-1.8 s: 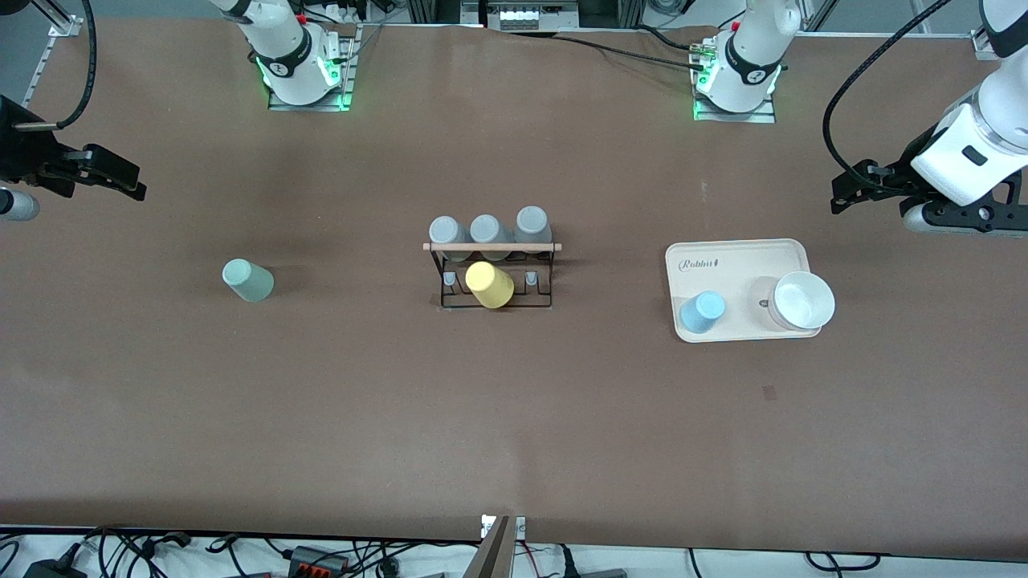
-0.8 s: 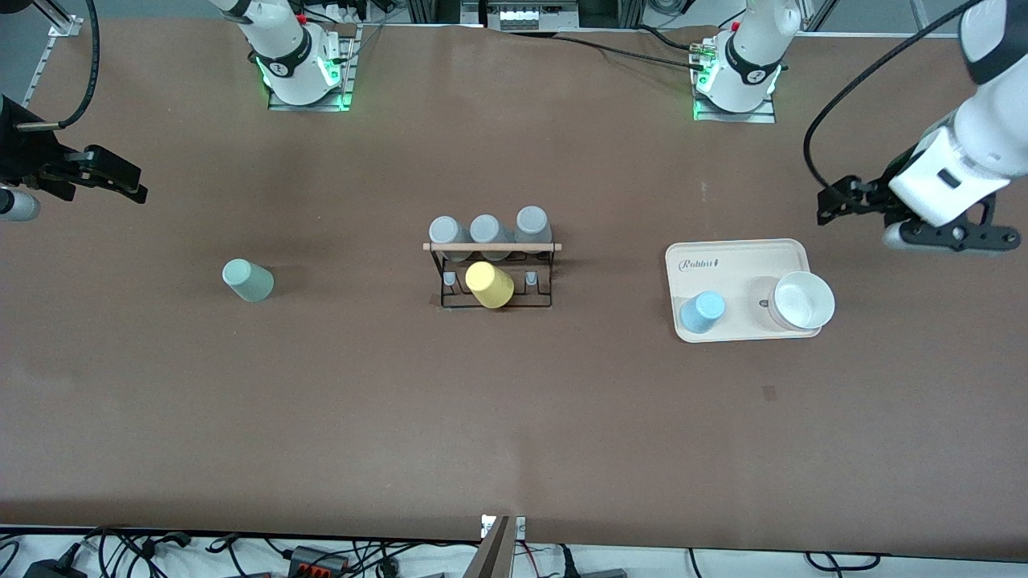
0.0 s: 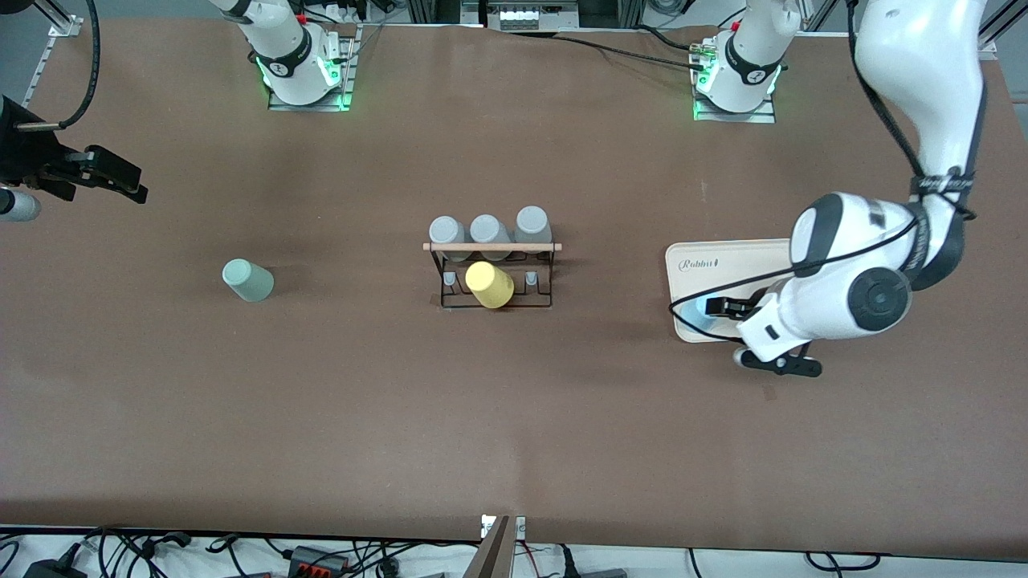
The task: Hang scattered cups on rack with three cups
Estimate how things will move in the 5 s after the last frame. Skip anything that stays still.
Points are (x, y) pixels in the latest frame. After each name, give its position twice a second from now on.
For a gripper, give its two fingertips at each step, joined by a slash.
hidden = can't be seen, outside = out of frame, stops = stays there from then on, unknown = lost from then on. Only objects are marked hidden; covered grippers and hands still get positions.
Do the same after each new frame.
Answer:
light blue cup: (702, 311) (702, 311) (702, 311) (702, 311) (702, 311) (699, 314) (692, 315) (619, 315) (556, 315) (546, 292) (537, 273)
robot's left gripper: (711, 311)/(758, 318) (689, 319)/(732, 326) (681, 310)/(723, 318) (683, 307)/(725, 314) (688, 308)/(719, 313) (692, 313)/(721, 317) (680, 311)/(712, 311) (599, 312)/(629, 300) (548, 325)/(573, 306) (536, 300)/(562, 282) (524, 279)/(552, 263)
robot's right gripper: (76, 195)/(141, 197) (76, 195)/(141, 197) (75, 195)/(141, 197) (75, 195)/(141, 197) (75, 195)/(141, 198) (75, 195)/(141, 198) (71, 195)/(138, 198) (77, 200)/(142, 204) (146, 237)/(200, 241) (193, 264)/(238, 268) (214, 280)/(256, 283)

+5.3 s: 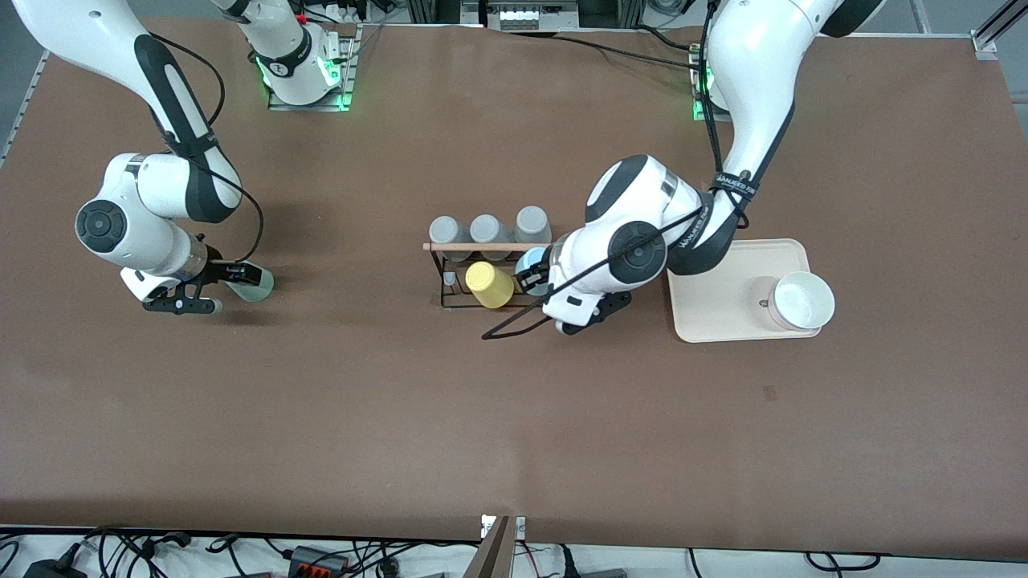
pale green cup: (247, 279) (243, 282) (271, 285) (308, 287) (403, 284) (437, 283) (448, 286) stops
robot's left gripper: (523, 276)/(551, 261) (526, 280)/(554, 266) (617, 310)/(663, 290) (794, 273)/(847, 270) (780, 252)/(838, 250) (788, 231)/(847, 228) (800, 234)/(863, 231) (801, 226)/(863, 223) stops
robot's right gripper: (216, 279)/(254, 281) (221, 280)/(249, 282) (211, 287)/(243, 286) (289, 283)/(323, 284) (380, 277)/(413, 282) (413, 270)/(447, 277) (424, 277)/(455, 284) (416, 278)/(463, 286) (366, 300)/(418, 310) (179, 276)/(241, 286) (61, 225)/(128, 232)

